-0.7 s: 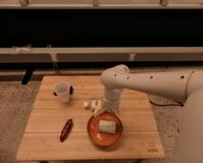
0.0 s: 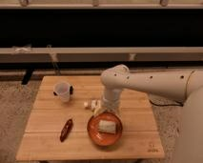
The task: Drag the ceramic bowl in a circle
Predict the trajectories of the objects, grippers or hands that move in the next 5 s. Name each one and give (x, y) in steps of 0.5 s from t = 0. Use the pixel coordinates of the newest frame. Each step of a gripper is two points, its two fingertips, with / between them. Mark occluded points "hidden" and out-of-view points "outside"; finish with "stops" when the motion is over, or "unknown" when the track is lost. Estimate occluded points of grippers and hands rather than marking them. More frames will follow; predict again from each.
orange ceramic bowl: (105, 129) (105, 129) (105, 129) (105, 129) (105, 129) (105, 129) (105, 129) (108, 126) (118, 124) (130, 122) (124, 129)
pale rectangular sponge: (108, 127) (108, 127) (108, 127) (108, 127) (108, 127) (108, 127) (108, 127) (111, 123) (120, 122) (130, 120) (119, 130)
robot's right gripper: (96, 116)/(118, 115) (96, 116)/(118, 115) (96, 116)/(118, 115) (96, 115)/(118, 115) (105, 113)/(126, 112) (110, 117)/(131, 117) (112, 121)/(130, 121) (121, 121)/(126, 121) (133, 118)/(134, 118) (148, 119)/(150, 119) (141, 124)/(143, 124)

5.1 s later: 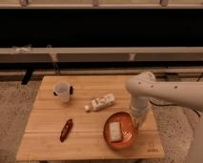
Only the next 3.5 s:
orange ceramic bowl: (121, 131) (109, 123) (102, 116) (114, 116) (126, 115) (119, 127) (105, 125) (105, 116)
pale rectangular sponge: (115, 132) (104, 124) (97, 118) (109, 117) (121, 115) (114, 127) (100, 127) (100, 117)
white plastic bottle: (101, 103) (100, 101) (99, 98) (100, 95) (101, 93) stops
robot's right gripper: (137, 124)/(138, 124) (116, 120)/(117, 119) (116, 109)/(117, 109) (130, 103)/(131, 103) (142, 112)/(143, 112) (134, 121)/(136, 121) (117, 120)/(122, 119) (112, 112)/(128, 109)

